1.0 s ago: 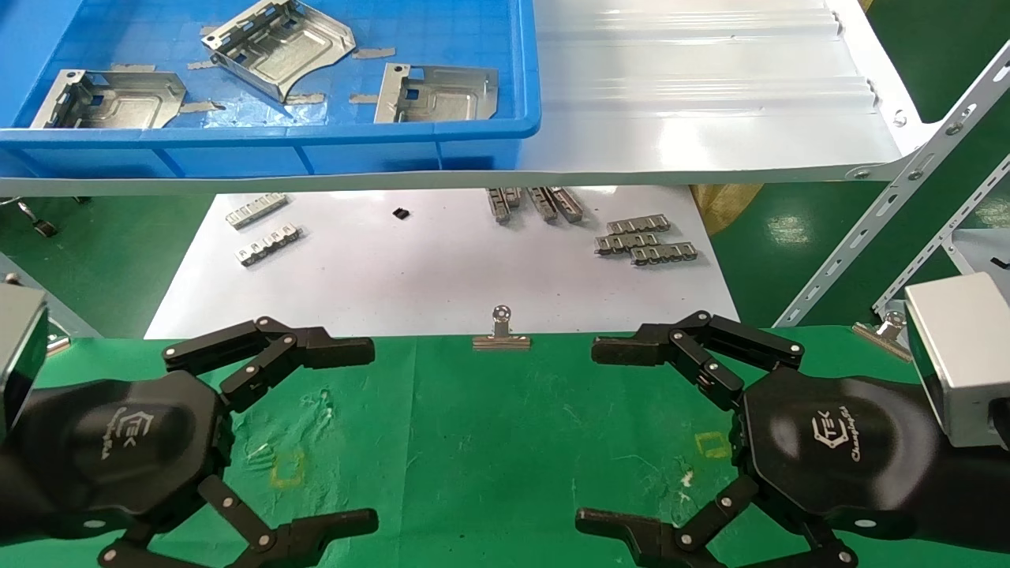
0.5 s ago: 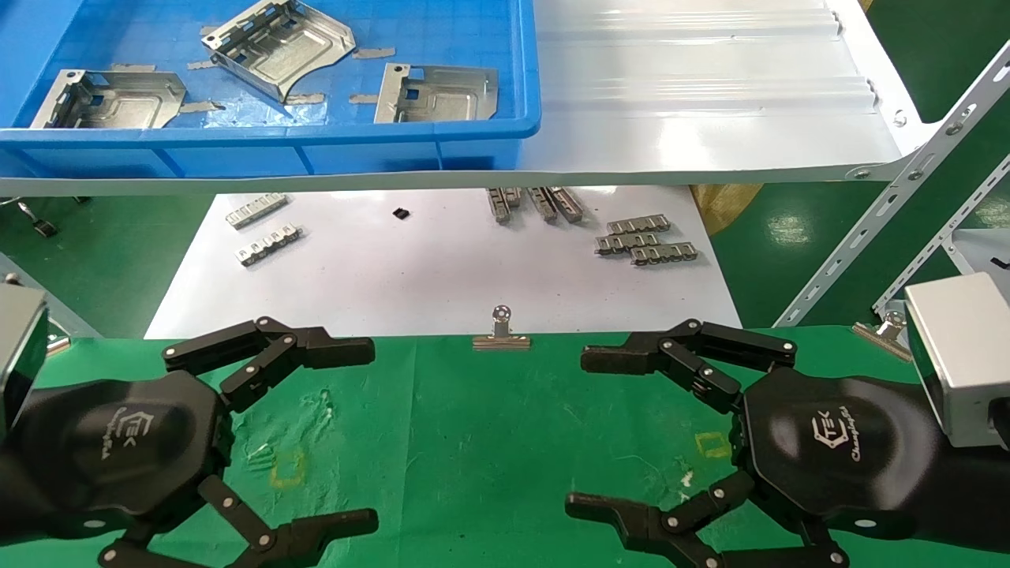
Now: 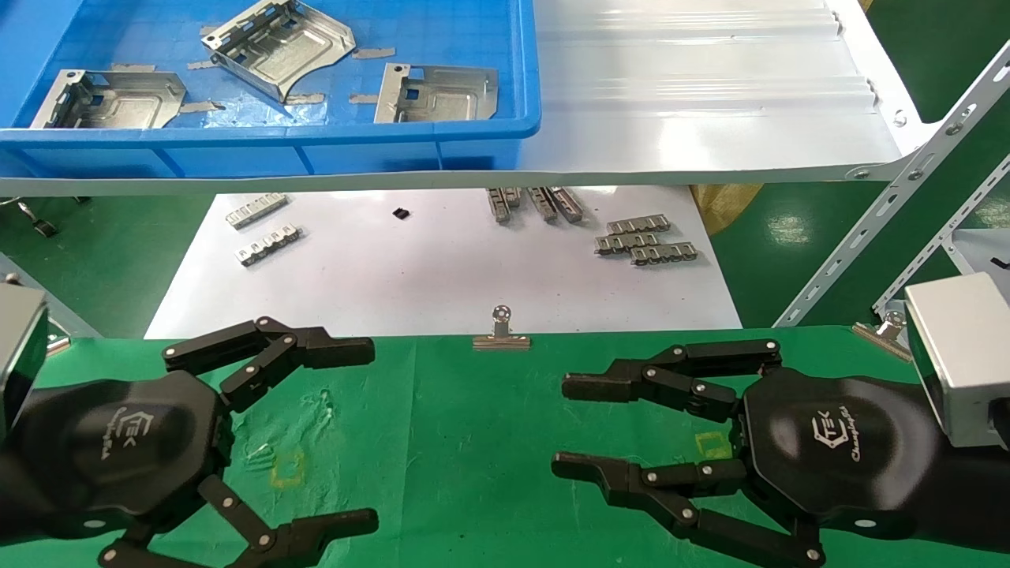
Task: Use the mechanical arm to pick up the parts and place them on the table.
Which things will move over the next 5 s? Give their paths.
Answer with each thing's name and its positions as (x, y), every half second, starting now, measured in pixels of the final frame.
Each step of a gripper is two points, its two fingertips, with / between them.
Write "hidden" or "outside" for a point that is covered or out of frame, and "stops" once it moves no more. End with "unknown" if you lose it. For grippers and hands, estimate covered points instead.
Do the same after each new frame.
stamped metal bracket: (279, 47) (279, 47) (279, 47) (279, 47) (279, 47) (276, 43) (274, 24) (271, 6) (281, 114) (252, 398) (262, 431)
left gripper: (374, 350)/(377, 521) (350, 191)/(350, 287) (327, 32)/(323, 53) (301, 9)/(295, 22) (290, 16)/(284, 27) (276, 8)/(271, 17) outside outside (335, 57)/(341, 74) (322, 323)/(319, 347) (309, 370)/(310, 390)
right gripper: (562, 387)/(552, 464) (559, 399)/(554, 448) (556, 412)/(555, 432) (555, 415)/(555, 429) (555, 415)/(555, 429) (555, 415)/(555, 429) (559, 402)/(553, 445) (562, 388)/(551, 461) (579, 360)/(565, 502) (592, 350)/(576, 519) (592, 350)/(576, 519)

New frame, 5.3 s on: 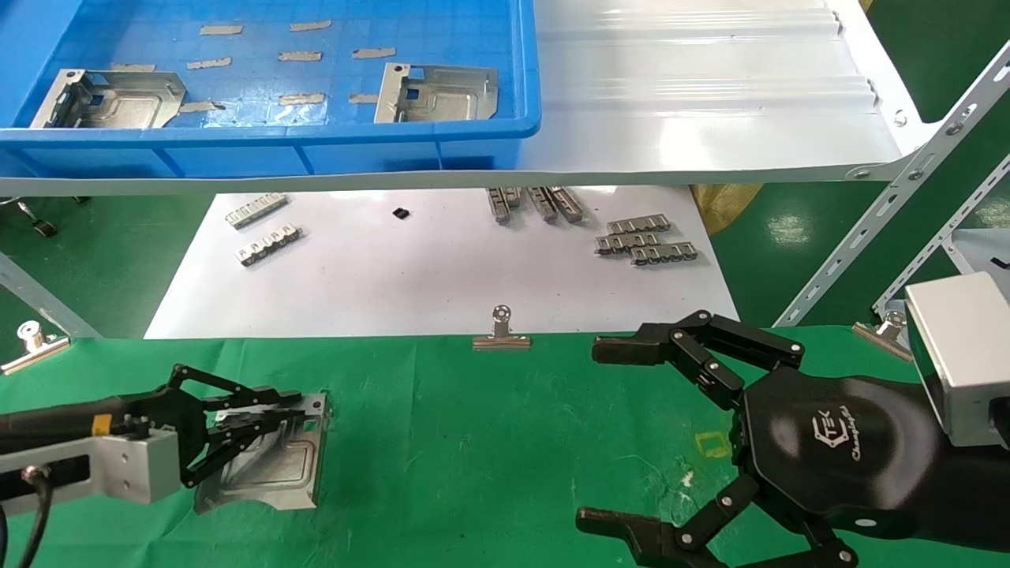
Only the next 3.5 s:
left gripper: (301, 398)/(305, 415) (299, 385)/(307, 427) (296, 373)/(310, 439) (297, 360)/(316, 448) (312, 348)/(331, 449) (328, 336)/(346, 450) (350, 334)/(363, 469) (371, 347)/(376, 510)

